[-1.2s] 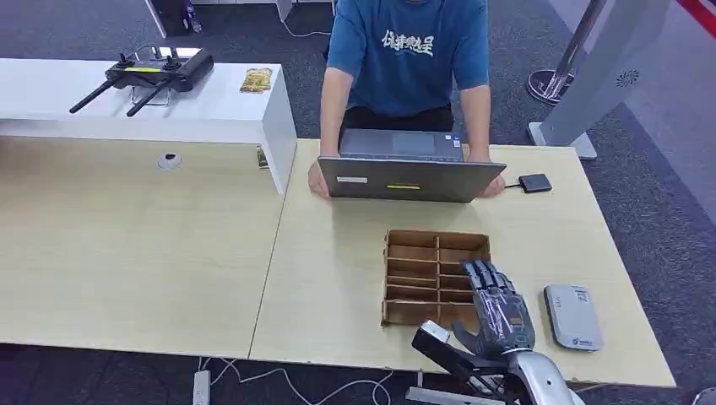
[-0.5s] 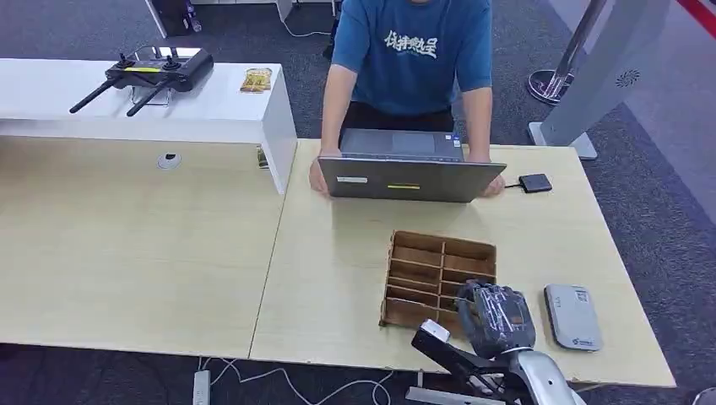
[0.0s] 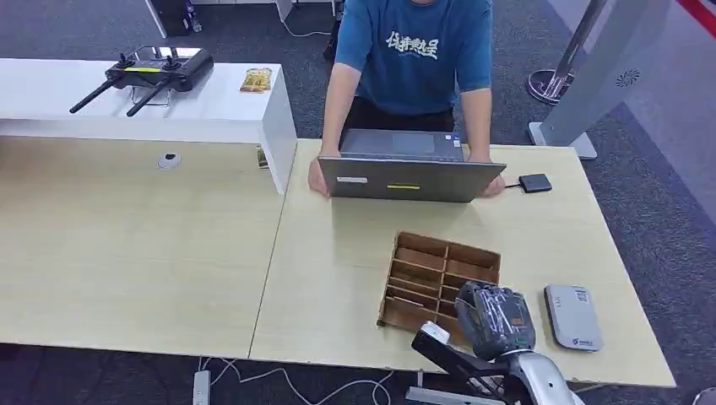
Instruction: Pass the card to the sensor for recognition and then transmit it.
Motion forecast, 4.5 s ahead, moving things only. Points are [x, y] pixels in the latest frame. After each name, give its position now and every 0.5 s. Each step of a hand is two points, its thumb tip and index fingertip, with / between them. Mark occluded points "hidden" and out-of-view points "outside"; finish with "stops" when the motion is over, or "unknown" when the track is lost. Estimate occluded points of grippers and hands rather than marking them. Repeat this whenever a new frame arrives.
yellow card in clear sleeve: hidden [459, 283] [469, 249] [463, 176] [443, 110] [442, 84] [442, 58] [350, 32] [256, 79] [257, 81]
five-fingered robot hand: [459, 304]/[460, 295] [459, 276]/[453, 270] [483, 242]/[483, 233] [488, 169]/[486, 156] [466, 104]/[464, 85] [458, 81]/[460, 54] [450, 58]/[456, 23] [426, 51]/[463, 3] [423, 62]/[469, 2] [395, 86]/[449, 39]
human hand on the right: [474, 180]/[477, 197] [474, 180]/[477, 197] [474, 180]/[476, 196] [473, 179]/[475, 196] outside outside [430, 38]/[439, 44] [346, 57]/[350, 30] [266, 81]/[258, 74] [348, 69]/[339, 64]

